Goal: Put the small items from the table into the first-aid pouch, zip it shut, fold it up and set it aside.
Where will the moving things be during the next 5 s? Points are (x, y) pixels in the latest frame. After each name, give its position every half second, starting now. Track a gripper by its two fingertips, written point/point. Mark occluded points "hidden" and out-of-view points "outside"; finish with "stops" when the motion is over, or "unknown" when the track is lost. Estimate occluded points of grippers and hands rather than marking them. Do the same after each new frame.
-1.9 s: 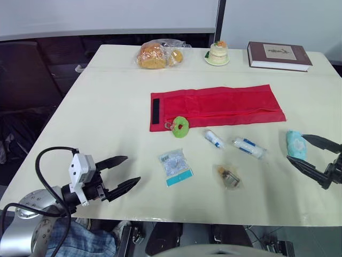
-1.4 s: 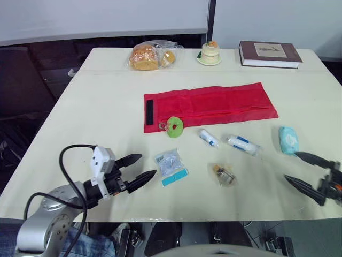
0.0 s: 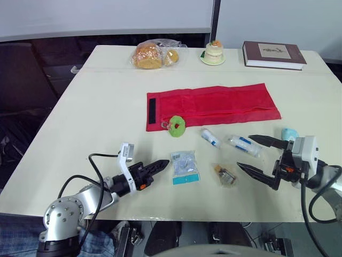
green donut keychain: (178, 126) (178, 126) (178, 126) (178, 126) (178, 126) (178, 126) (180, 126) (184, 125) (186, 128) (185, 131) (185, 131)
clear packet with blue label: (185, 167) (187, 167) (192, 157) (198, 145) (201, 137) (209, 133) (223, 129) (225, 126) stops
left gripper: (169, 160)/(166, 164) (183, 157)/(180, 160) (189, 149)/(188, 151) (195, 138)/(194, 140) (198, 131)/(197, 133) (179, 121)/(185, 124) (155, 105)/(171, 113) (164, 103)/(176, 115) (171, 110)/(178, 120) (176, 120)/(179, 125) (177, 119)/(180, 123)
right gripper: (248, 137)/(236, 163) (246, 138)/(236, 166) (241, 134)/(230, 158) (229, 135)/(215, 150) (211, 140)/(200, 145) (210, 138)/(209, 140) (223, 135)/(222, 137) (225, 132)/(224, 134) stops

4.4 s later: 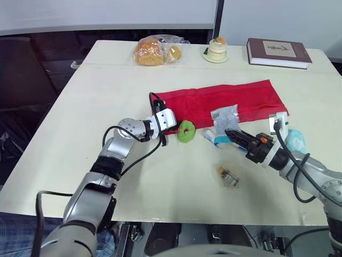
red first-aid pouch: (218, 106) (218, 106) (217, 106) (217, 105) (227, 109) (228, 114) (226, 119) (227, 121) (225, 120) (225, 117) (224, 115)
green donut keychain: (185, 131) (185, 131) (185, 132) (185, 132) (190, 137) (189, 147) (187, 154) (183, 155) (183, 153) (185, 149) (183, 146)
clear packet with blue label: (226, 124) (226, 125) (226, 125) (226, 125) (213, 133) (205, 140) (207, 147) (200, 148) (192, 138) (188, 126) (185, 122)
small bandage roll: (213, 139) (213, 139) (213, 139) (213, 139) hidden (219, 140) (220, 143) (219, 145) hidden hidden hidden
left gripper: (175, 120)/(179, 125) (177, 119)/(180, 124) (179, 119)/(181, 122) (181, 118)/(182, 120) (194, 117)/(194, 119) (195, 125)/(195, 127) (192, 133)/(192, 135) (193, 133)/(193, 134) (190, 132)/(190, 133) (188, 128)/(188, 130) (187, 126)/(187, 128)
right gripper: (226, 130)/(224, 131) (225, 130)/(224, 131) (225, 130)/(224, 132) (225, 130)/(224, 132) (213, 137)/(212, 138) (206, 143)/(204, 144) (207, 150)/(206, 152) (200, 151)/(199, 153) (192, 141)/(191, 143) (190, 128)/(189, 130) (188, 124)/(186, 126)

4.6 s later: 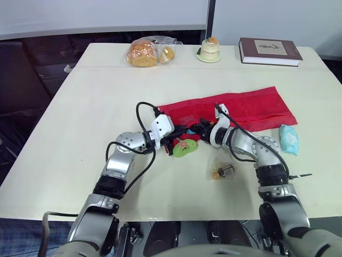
red first-aid pouch: (226, 116) (223, 115) (221, 113) (218, 112) (213, 109) (207, 107) (207, 107) (208, 107) (206, 106) stops
green donut keychain: (185, 148) (182, 146) (180, 144) (177, 140) (172, 135) (167, 130) (168, 131) (169, 134) (168, 133) (165, 132) (163, 133)
clear packet with blue label: (188, 124) (184, 121) (181, 119) (176, 115) (171, 111) (165, 106) hidden hidden hidden hidden hidden
left gripper: (188, 127)/(188, 129) (186, 126)/(186, 127) (184, 124)/(184, 125) (181, 121)/(181, 122) (174, 116)/(174, 118) (167, 111)/(168, 113) (176, 104)/(181, 116) (192, 100)/(199, 118) (201, 105)/(204, 115) (198, 107)/(199, 110) (198, 109)/(198, 111)
right gripper: (190, 126)/(189, 128) (187, 123)/(186, 125) (185, 120)/(183, 123) (192, 118)/(188, 123) (213, 118)/(204, 128) (234, 117)/(220, 133) (252, 118)/(234, 135) (267, 117)/(246, 136) (271, 116)/(249, 134) (277, 119)/(258, 139) (295, 124)/(283, 151)

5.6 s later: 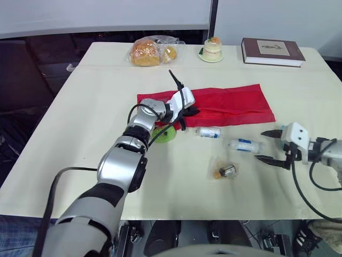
red first-aid pouch: (205, 108) (205, 108) (211, 110) (214, 111) (215, 112) (217, 113) (217, 113) (215, 113) (213, 113) (212, 113) (210, 115)
green donut keychain: (164, 133) (164, 133) (168, 136) (170, 137) (170, 138) (171, 139) (170, 139) (169, 138) (167, 137) (166, 137) (164, 138)
clear packet with blue label: (162, 106) (162, 106) (168, 107) (170, 109) (170, 109) hidden hidden hidden (167, 109) stops
large bandage roll: (244, 145) (243, 146) (225, 128) hidden hidden (209, 112) (212, 108) (212, 107) (211, 106) stops
small bandage roll: (208, 132) (208, 132) (211, 134) (204, 137) stops
left gripper: (199, 110)/(200, 112) (199, 110)/(200, 112) (206, 111)/(207, 113) (210, 110)/(210, 113) (211, 110)/(212, 112) (214, 112)/(214, 114) (213, 112)/(214, 114) (210, 112)/(211, 114) (207, 112)/(207, 114) (207, 113)/(207, 115) (204, 116)/(204, 118)
right gripper: (260, 134)/(254, 156) (252, 145)/(249, 152) (232, 128)/(229, 133) (208, 113)/(205, 118) (210, 112)/(204, 118) (214, 116)/(208, 122) (220, 117)/(217, 124) (248, 115)/(242, 128) (275, 112)/(266, 132) (289, 117)/(283, 143) (230, 123)/(227, 148)

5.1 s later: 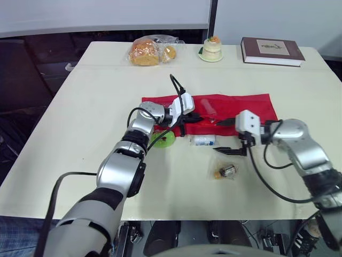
red first-aid pouch: (210, 115) (209, 115) (213, 117) (216, 118) (216, 119) stops
green donut keychain: (163, 139) (162, 139) (165, 140) (168, 144) (169, 146) stops
large bandage roll: (208, 108) (207, 108) (211, 109) (214, 110) (216, 110) stops
small bandage roll: (204, 140) (205, 141) (221, 129) (214, 126) (215, 123) (215, 120) (214, 117) (211, 112) stops
left gripper: (204, 117)/(204, 119) (203, 118)/(203, 120) (207, 118)/(207, 120) (212, 120)/(212, 122) (213, 121)/(213, 123) (213, 123)/(213, 124) (213, 123)/(213, 124) (213, 122)/(213, 124) (212, 123)/(212, 124) stops
right gripper: (215, 124)/(212, 148) (205, 137)/(204, 143) (226, 126)/(223, 131) (215, 120)/(212, 125) (220, 122)/(215, 128) (223, 124)/(218, 130) (218, 123)/(216, 126) (223, 119)/(221, 121) (259, 122)/(255, 132) (323, 127)/(318, 155) (293, 144)/(290, 174)

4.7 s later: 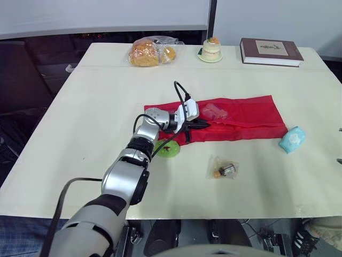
red first-aid pouch: (215, 120) (216, 121) (217, 121) (217, 122) (218, 123) (221, 125) (221, 126) (220, 126) (219, 126) (200, 132) (182, 138)
green donut keychain: (168, 148) (169, 148) (170, 149) (170, 149) (170, 151) (173, 156) (173, 158) (172, 158) (171, 159) (146, 156) (122, 153)
large bandage roll: (216, 110) (219, 111) (219, 112) (220, 112) (221, 112) (222, 115) (223, 116) (224, 116) (224, 116) (205, 122) (185, 128)
small bandage roll: (209, 114) (211, 114) (212, 114) (212, 114) (213, 115) (215, 117) (216, 117) (217, 118) (217, 118) (197, 122) (177, 126)
small bottle in plastic wrap: (224, 171) (224, 171) (224, 170) (224, 168) (222, 161) (218, 132) (215, 125) (214, 123) (212, 122) (191, 125) (169, 128)
left gripper: (211, 124)/(211, 126) (212, 125)/(212, 127) (213, 126)/(213, 127) (213, 126)/(213, 128) (214, 127)/(214, 128) (218, 129)/(218, 131) (218, 130)/(218, 132) (218, 132)/(218, 133) (217, 133)/(217, 134) (192, 133)/(192, 135) (166, 133)/(166, 135)
right gripper: (339, 130)/(336, 160) (262, 154)/(260, 183) (250, 157)/(248, 179) (238, 160)/(236, 176) (227, 157)/(225, 167) (221, 131)/(217, 138) (222, 129)/(219, 133) (225, 132)/(223, 135) (228, 135)/(227, 138) (269, 139)/(260, 151) (309, 142)/(293, 164)

